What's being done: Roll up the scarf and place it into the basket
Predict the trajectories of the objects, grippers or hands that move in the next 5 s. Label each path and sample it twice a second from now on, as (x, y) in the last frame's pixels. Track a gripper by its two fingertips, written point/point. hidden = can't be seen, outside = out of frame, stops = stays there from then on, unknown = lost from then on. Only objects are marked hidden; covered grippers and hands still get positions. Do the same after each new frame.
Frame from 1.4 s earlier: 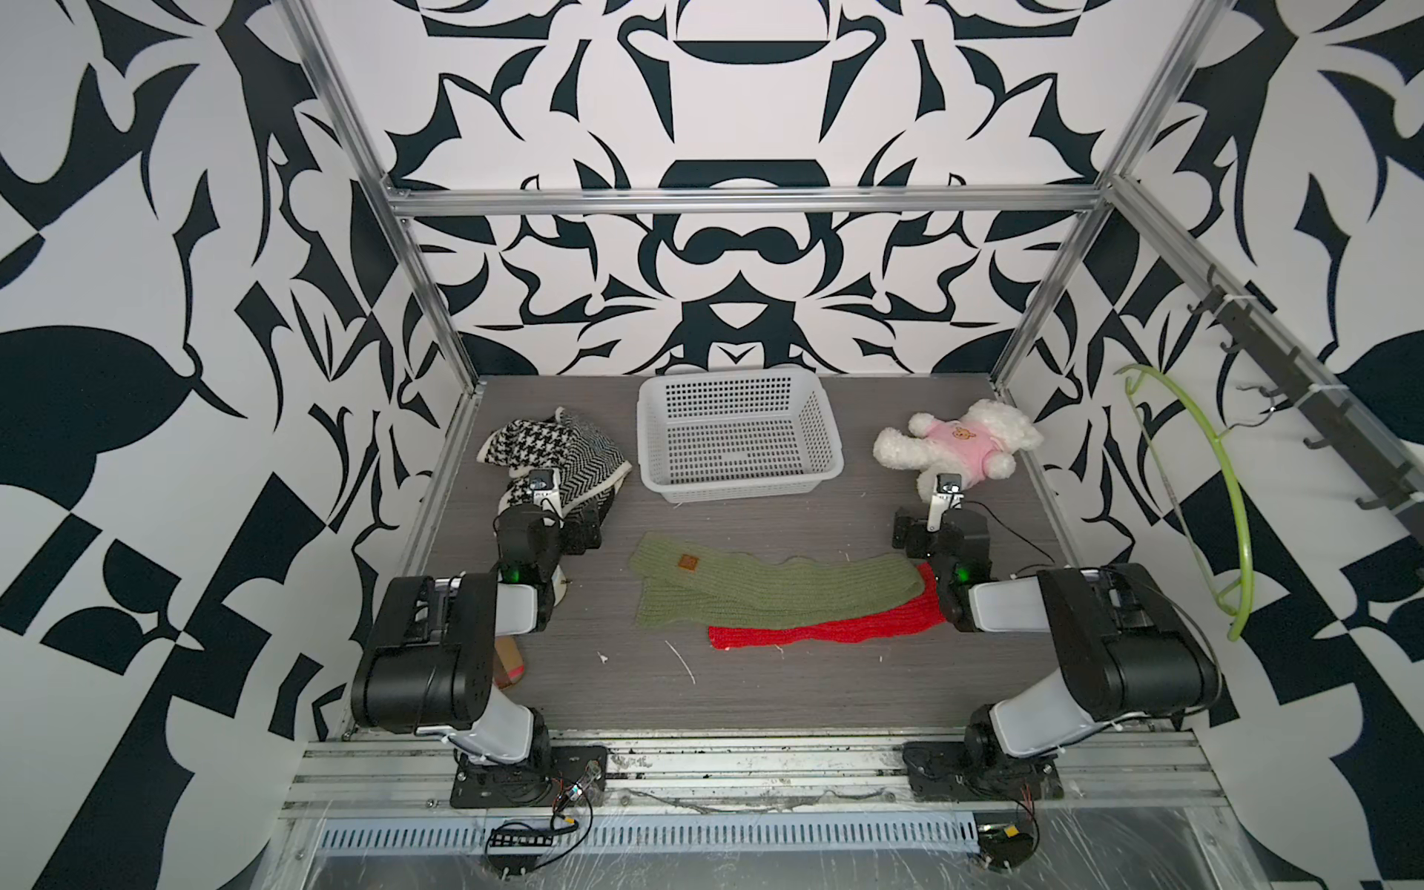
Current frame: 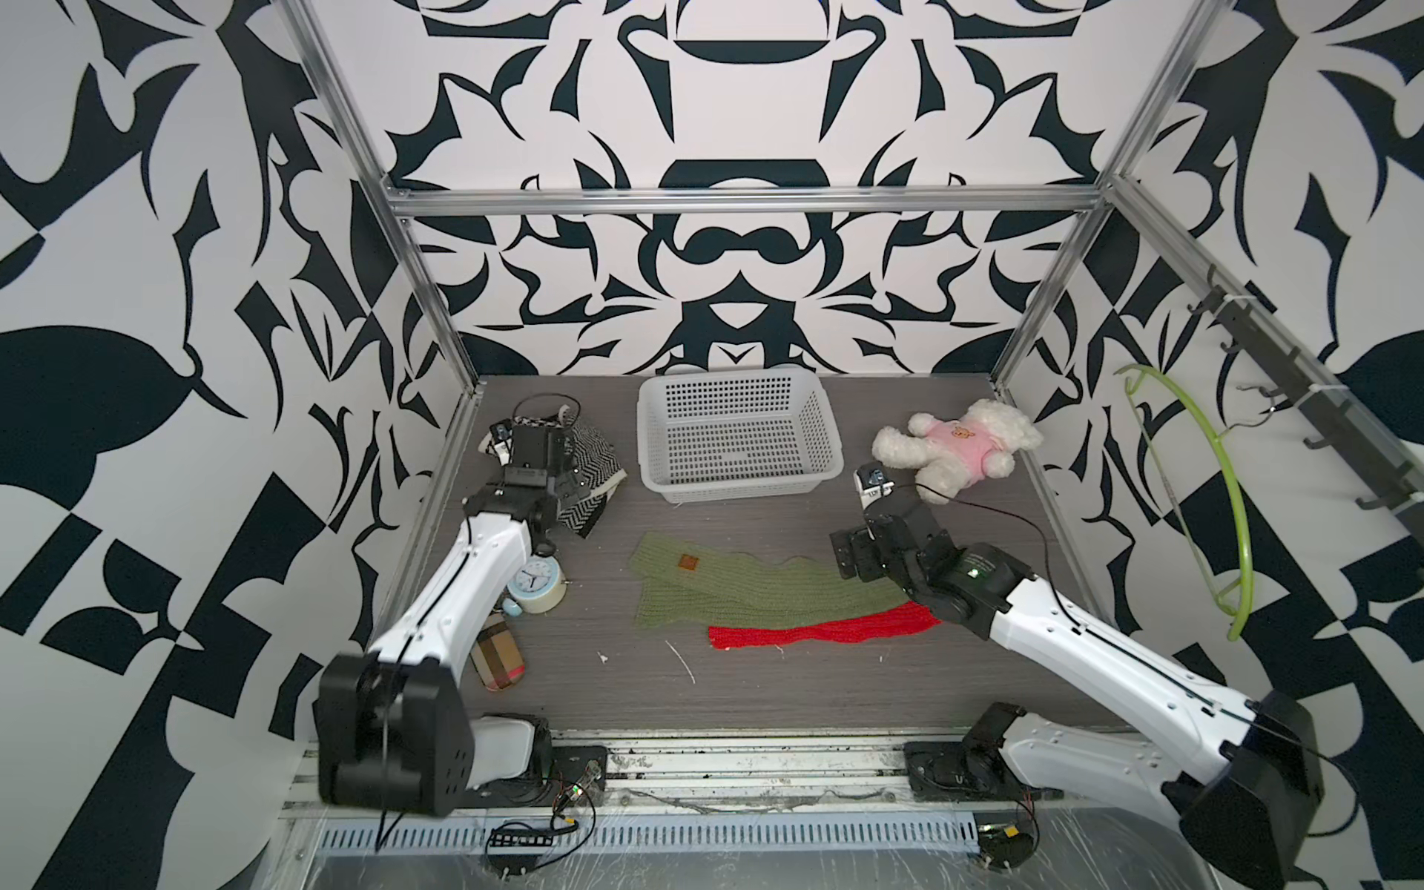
green knitted scarf: (772, 587) (772, 587) (772, 587) (772, 587) (768, 587) (762, 587) (780, 573) (803, 554) (701, 530) (639, 545) (680, 589)
red knitted scarf: (846, 616) (846, 616) (851, 616) (857, 616) (859, 616) (863, 616) (885, 606) (912, 594) (903, 587) (903, 587) (917, 582)
robot's left gripper: (510, 504)/(565, 478) (536, 486)/(581, 461) (494, 456)/(546, 421) (512, 490)/(564, 458) (519, 490)/(571, 459) (525, 490)/(576, 459) (529, 487)/(579, 458) (630, 538)/(677, 525) (435, 473)/(488, 425) (449, 488)/(500, 442) (512, 486)/(558, 449)
robot's right gripper: (838, 539)/(895, 522) (847, 570)/(903, 554) (908, 570)/(958, 577) (899, 584)/(925, 591) (915, 564)/(915, 564) (783, 599)/(783, 599) (843, 582)/(843, 582) (815, 531)/(815, 531) (672, 476)/(672, 476) (702, 482)/(703, 482) (900, 578)/(927, 584)

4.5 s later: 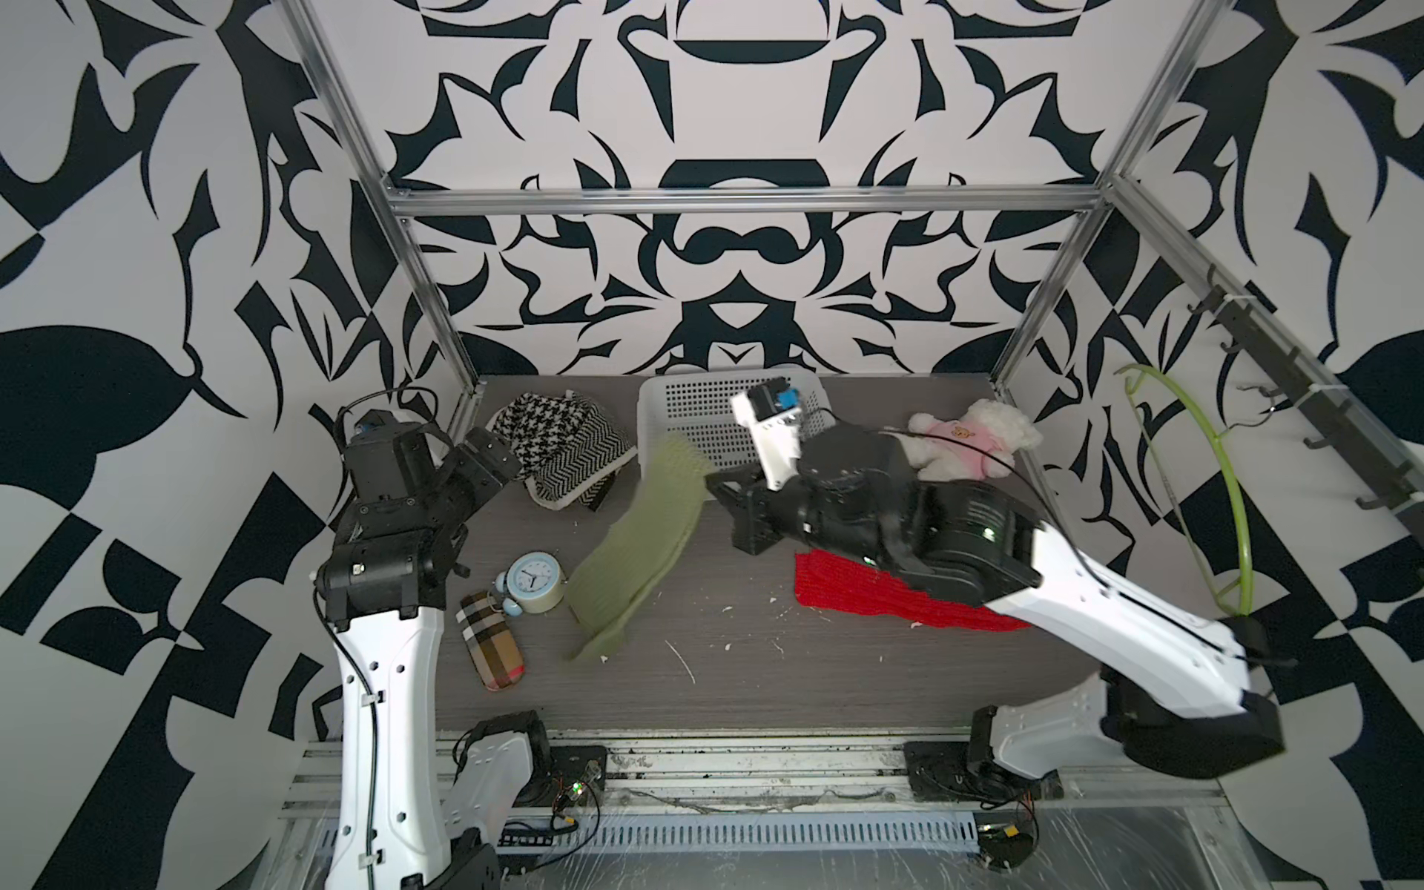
green knitted scarf: (639, 545) (680, 589) (721, 632) (752, 656) (768, 649) (784, 641) (787, 640) (782, 642) (781, 642) (780, 632) (750, 622)
red knitted scarf: (903, 587) (917, 582) (931, 577) (938, 576) (936, 581) (933, 585) (931, 587) (928, 587) (924, 587) (914, 589) (897, 592)
robot's left gripper: (450, 488)/(501, 442) (512, 486)/(558, 449) (583, 565)/(630, 536) (612, 656)/(664, 632) (653, 650)/(653, 649) (699, 618)/(699, 618) (651, 658)/(651, 658) (630, 654)/(664, 633) (650, 678)/(690, 660) (664, 654)/(700, 631) (613, 618)/(662, 596)
robot's right gripper: (703, 482)/(703, 482) (900, 578)/(927, 584) (744, 629)/(765, 617) (760, 624)/(782, 613) (833, 588)/(857, 584) (838, 597)/(861, 592) (864, 578)/(888, 576) (857, 582)/(879, 581) (838, 598)/(858, 595) (865, 582)/(887, 583) (822, 593)/(843, 588)

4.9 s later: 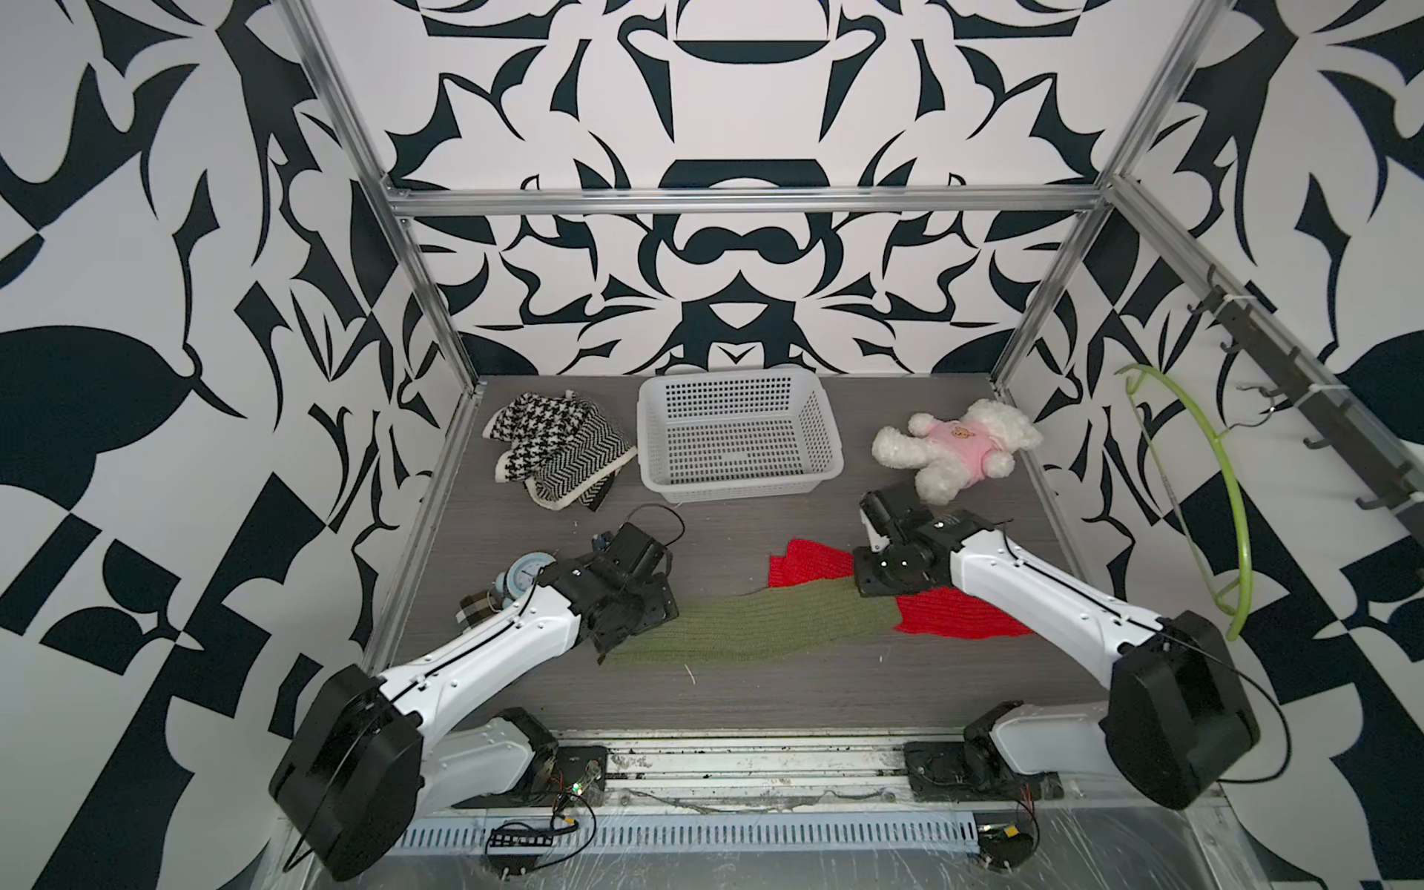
green knitted scarf: (752, 621) (745, 625) (745, 625) (745, 625) (745, 625) (744, 625) (742, 624) (740, 623) (734, 625) (725, 628) (701, 634)
robot's left gripper: (624, 626)/(668, 605) (566, 599)/(618, 566) (583, 652)/(621, 624) (592, 643)/(606, 632) (596, 618)/(596, 618) (596, 609)/(596, 609) (579, 648)/(611, 622) (586, 633)/(622, 604) (594, 615)/(630, 588) (602, 545)/(649, 515) (550, 541)/(592, 503)
robot's right gripper: (858, 584)/(880, 584) (761, 620)/(780, 612) (799, 598)/(819, 592) (827, 593)/(848, 588) (829, 597)/(850, 593) (844, 600)/(865, 597) (862, 601)/(884, 601) (881, 613)/(903, 617) (901, 611)/(901, 611) (856, 576)/(856, 576) (694, 608)/(694, 608)

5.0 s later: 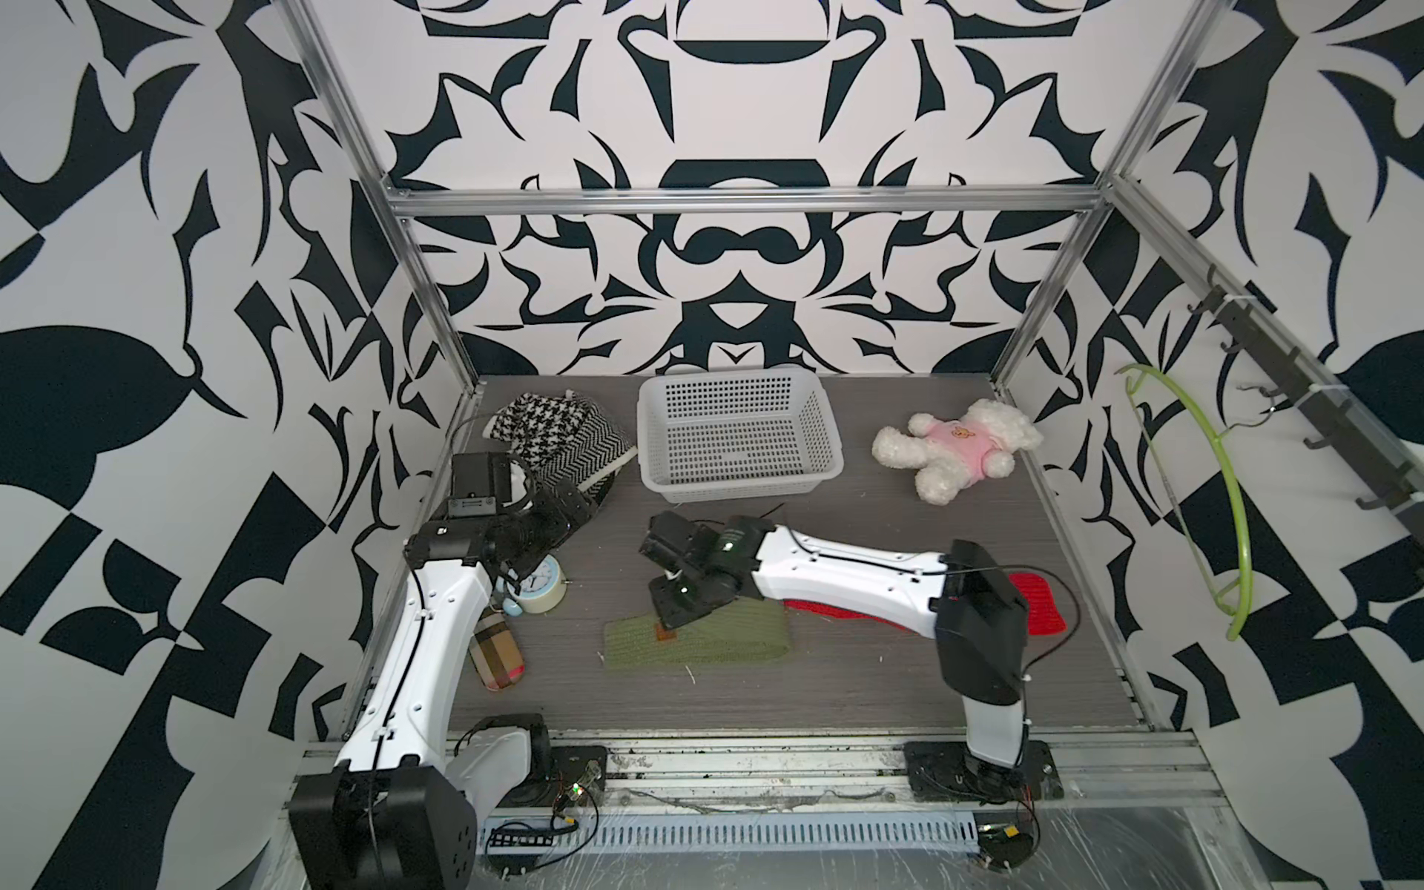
robot's left gripper: (551, 542)/(593, 504) (594, 585)/(636, 551) (600, 626)/(638, 598) (635, 638)/(639, 635) (674, 605)/(675, 605) (663, 599)/(663, 598) (653, 598)/(653, 598) (594, 609)/(638, 585) (680, 593)/(680, 592) (715, 581)/(716, 581) (720, 580)/(721, 579)
robot's right gripper: (681, 612)/(681, 612) (677, 629)/(690, 623) (730, 609)/(744, 604) (715, 632)/(728, 629) (750, 611)/(762, 609) (760, 601)/(772, 598) (756, 614)/(766, 612) (754, 606)/(764, 604) (755, 605)/(765, 603) (771, 623)/(782, 620) (761, 598)/(772, 595)

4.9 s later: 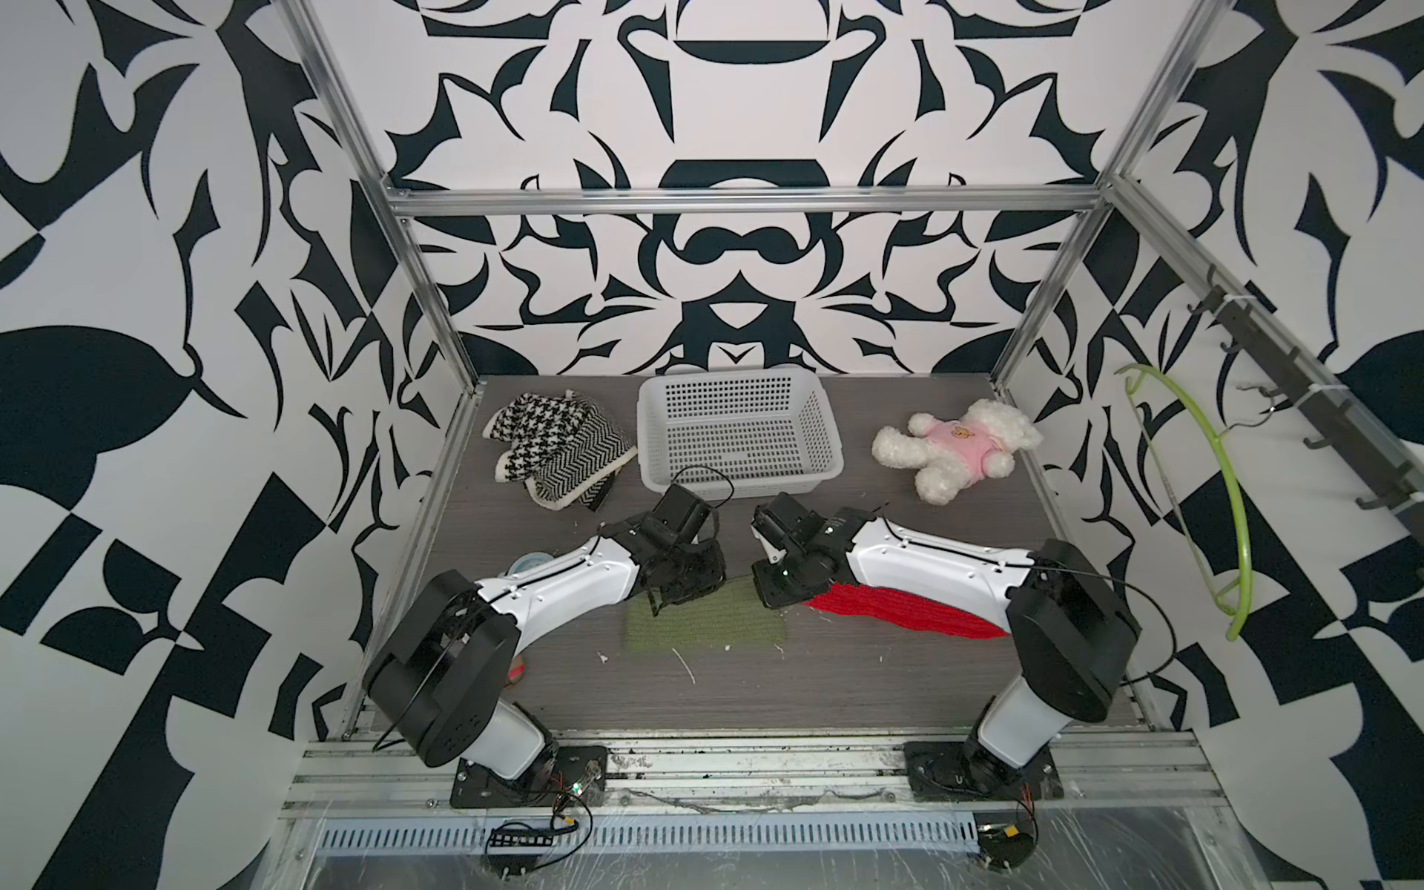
green knitted scarf: (703, 616) (703, 616) (701, 616) (701, 614) (701, 614) (701, 614) (699, 614) (683, 619) (672, 625) stops
robot's left gripper: (720, 580)/(722, 579) (713, 579)/(715, 579) (713, 582)/(714, 581) (714, 584)/(716, 583) (717, 601)/(719, 601) (707, 618)/(709, 618) (712, 617)/(713, 617) (713, 618)/(714, 618) (690, 619)/(716, 611) stops
robot's right gripper: (765, 600)/(777, 598) (759, 594)/(768, 591) (768, 635)/(777, 632) (779, 618)/(790, 615) (780, 627)/(780, 626) (786, 625)/(786, 625) (773, 611)/(773, 611) (734, 626)/(734, 626) stops

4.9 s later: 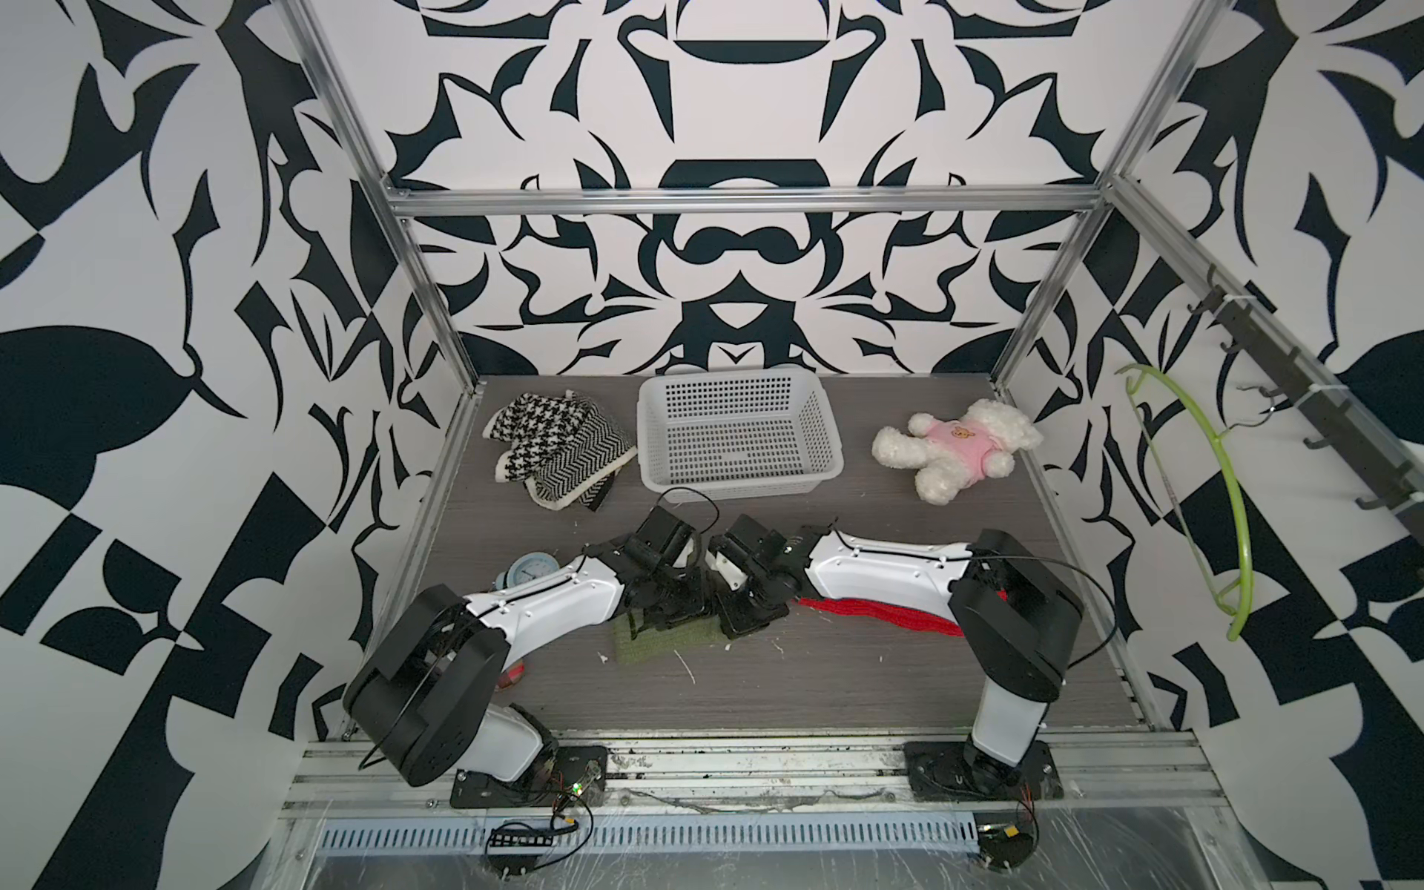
green knitted scarf: (670, 625) (672, 625) (669, 624) (665, 623) (661, 627) (643, 639) (639, 644) (636, 647) (632, 655) stops
robot's left gripper: (696, 614)/(723, 607) (715, 610)/(715, 610) (703, 617)/(703, 617) (694, 617)/(694, 617) (687, 622)/(687, 622) (668, 624)/(692, 615) (665, 621)/(697, 609) (683, 613)/(683, 613) (644, 654)/(644, 654) (634, 654)/(634, 654) (619, 652)/(651, 636)
robot's right gripper: (727, 633)/(728, 632) (724, 627)/(724, 627) (724, 589)/(731, 587) (721, 596)/(728, 594) (700, 600)/(706, 598) (696, 605)/(702, 604) (693, 606)/(699, 604) (691, 608)/(696, 606) (683, 611)/(689, 608) (652, 643)/(657, 640) (658, 640)/(662, 638)

